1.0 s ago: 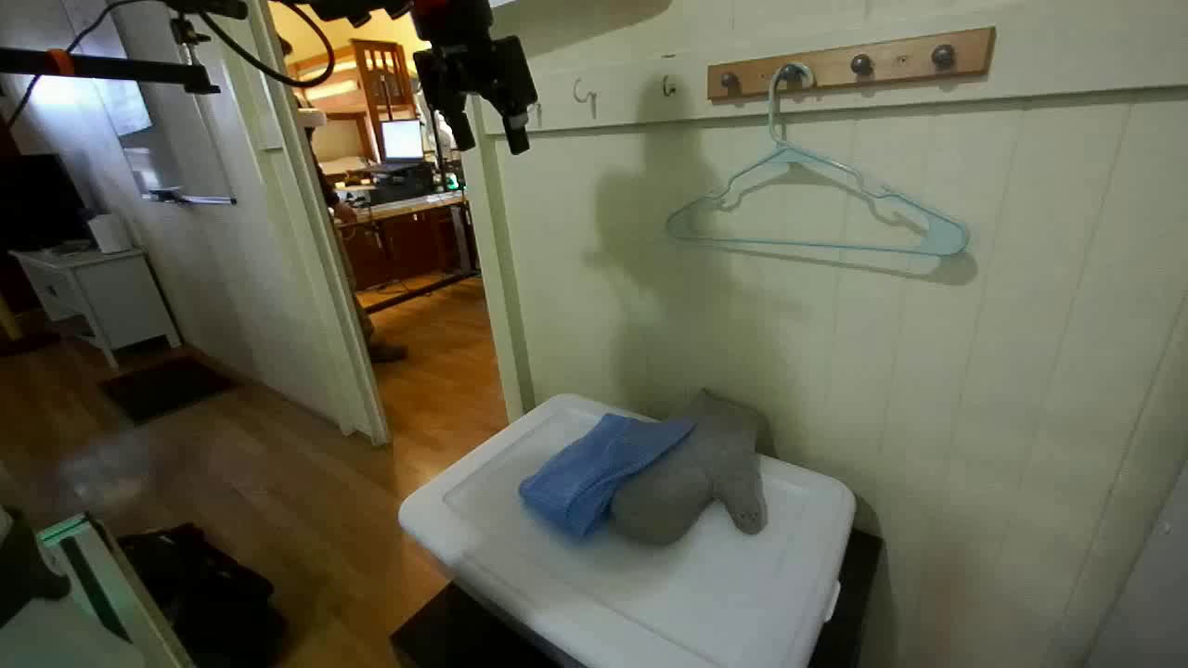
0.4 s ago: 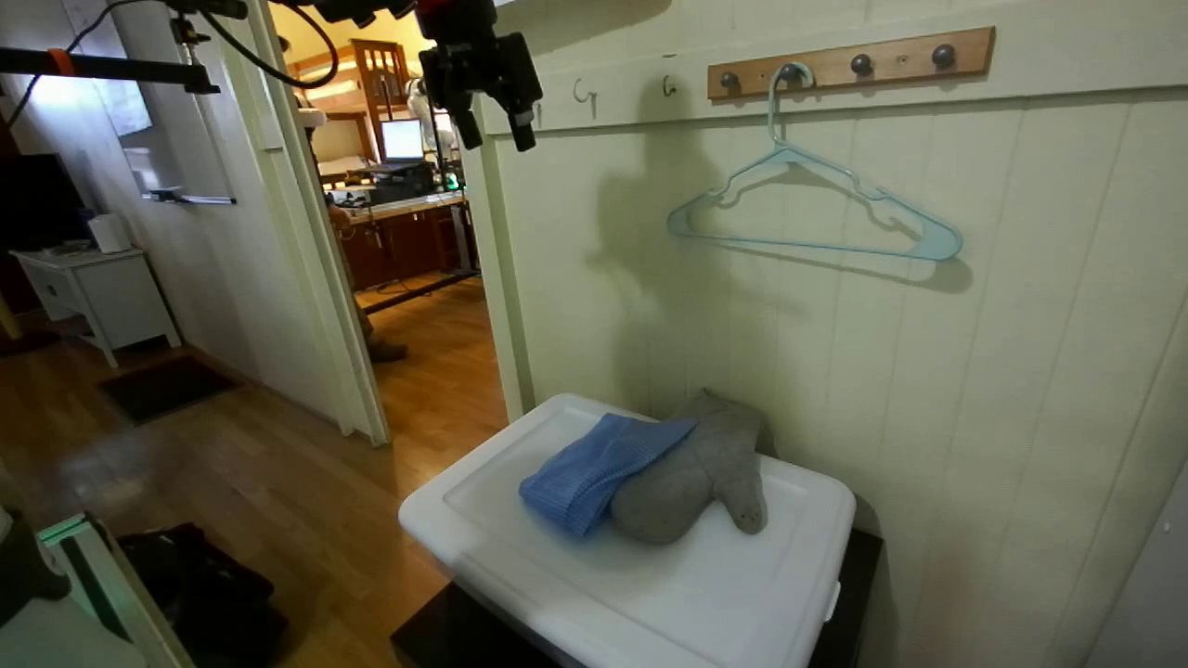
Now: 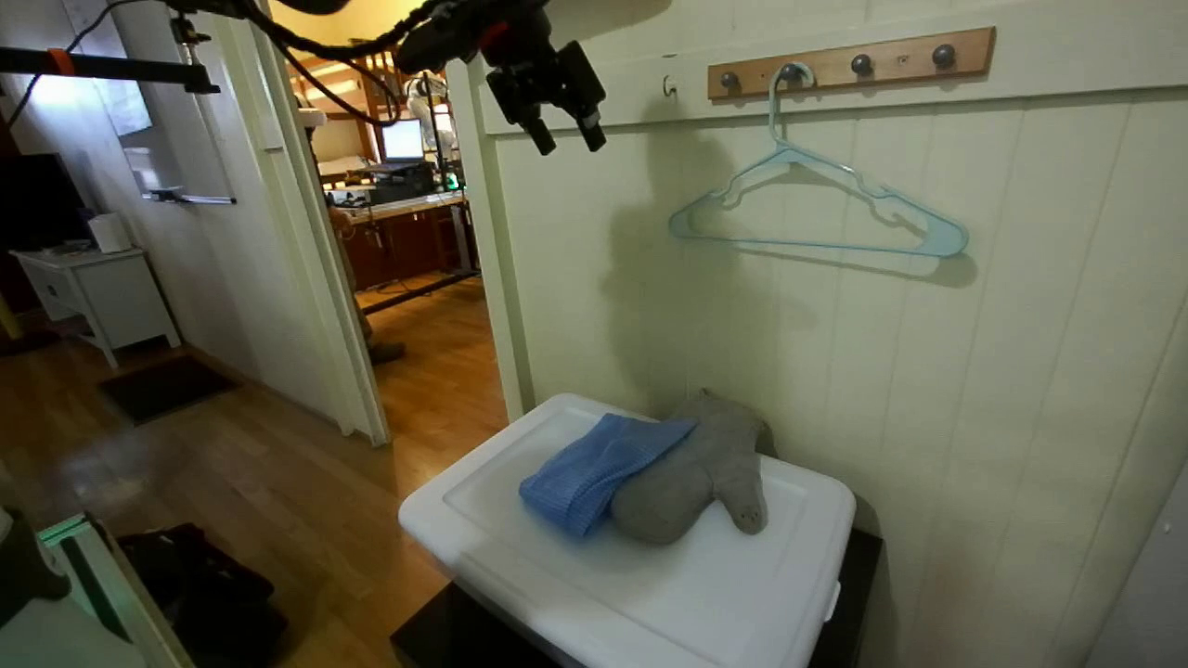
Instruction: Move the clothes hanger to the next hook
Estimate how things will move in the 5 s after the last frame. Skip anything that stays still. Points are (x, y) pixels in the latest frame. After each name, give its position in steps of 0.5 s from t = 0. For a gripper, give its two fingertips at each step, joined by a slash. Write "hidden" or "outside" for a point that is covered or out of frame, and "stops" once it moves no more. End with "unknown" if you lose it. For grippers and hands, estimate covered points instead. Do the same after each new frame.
light blue clothes hanger: (811, 197) (808, 197) (808, 197) (809, 197) (810, 195) (807, 196) (810, 195) (807, 195) (817, 188) (847, 167) (877, 160)
gripper: (598, 147)/(552, 153) (664, 153)/(616, 162) (708, 145)/(660, 151) (733, 171)/(688, 164) (761, 158)/(714, 152) (762, 185)/(718, 171) (758, 191)/(716, 171) (771, 179)/(733, 154) (769, 177)/(754, 164) (780, 169)/(778, 167) (798, 167)/(796, 165)

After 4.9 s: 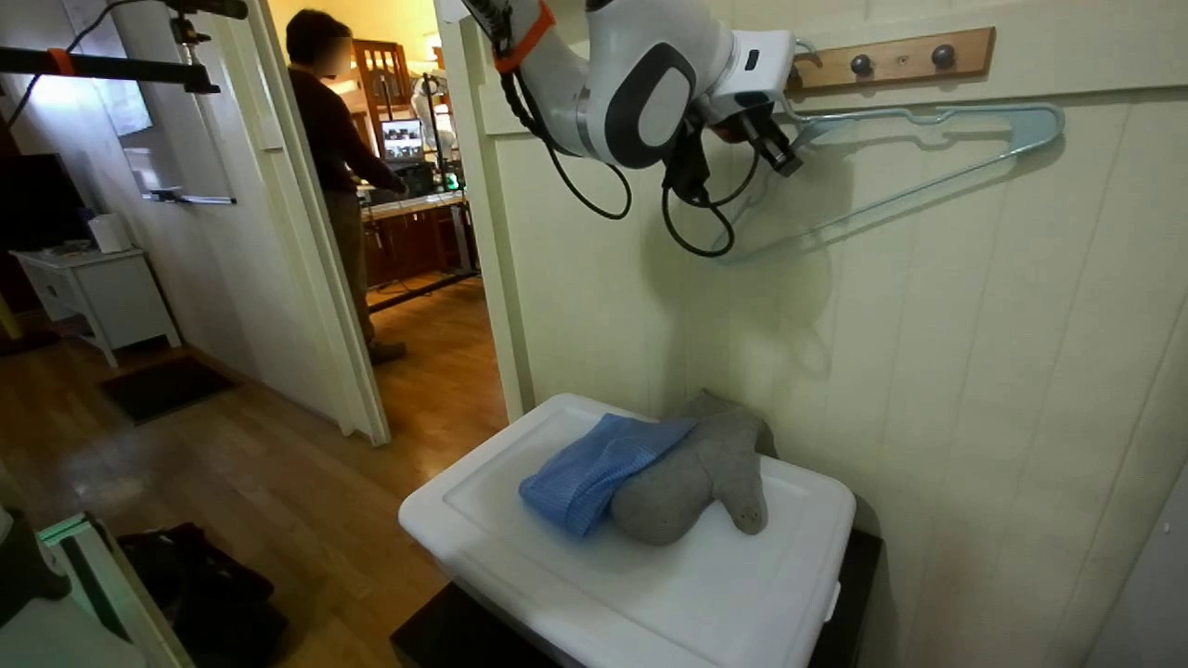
light blue clothes hanger: (872, 160) (889, 160) (905, 161) (917, 160) (920, 169) (917, 183) (890, 193) (871, 193) (854, 195) (837, 196) (840, 198)
gripper: (794, 166)/(792, 164) (809, 162)/(807, 160) (822, 162)/(820, 160) (830, 167)/(828, 165) (835, 172)/(833, 170) (836, 189)/(835, 187) (836, 203)/(825, 187) (841, 224)/(816, 191) (838, 228)/(801, 203) (795, 217)/(754, 193) (785, 201)/(742, 175)

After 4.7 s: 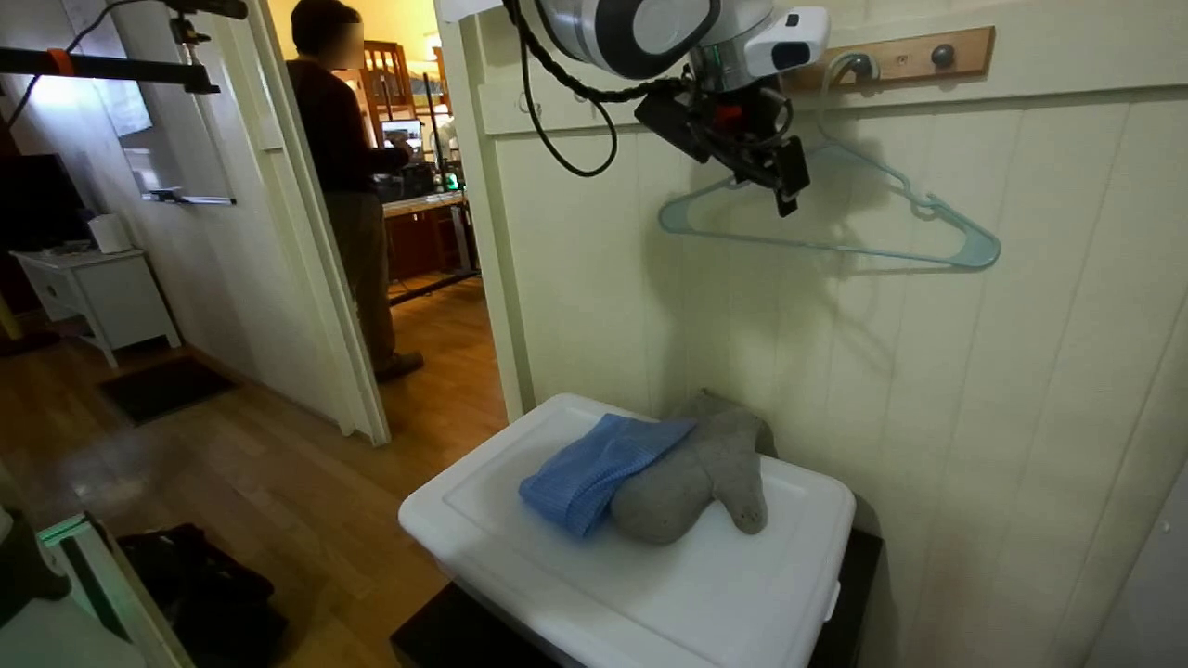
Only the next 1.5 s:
light blue clothes hanger: (832, 197) (844, 198) (856, 199) (867, 200)

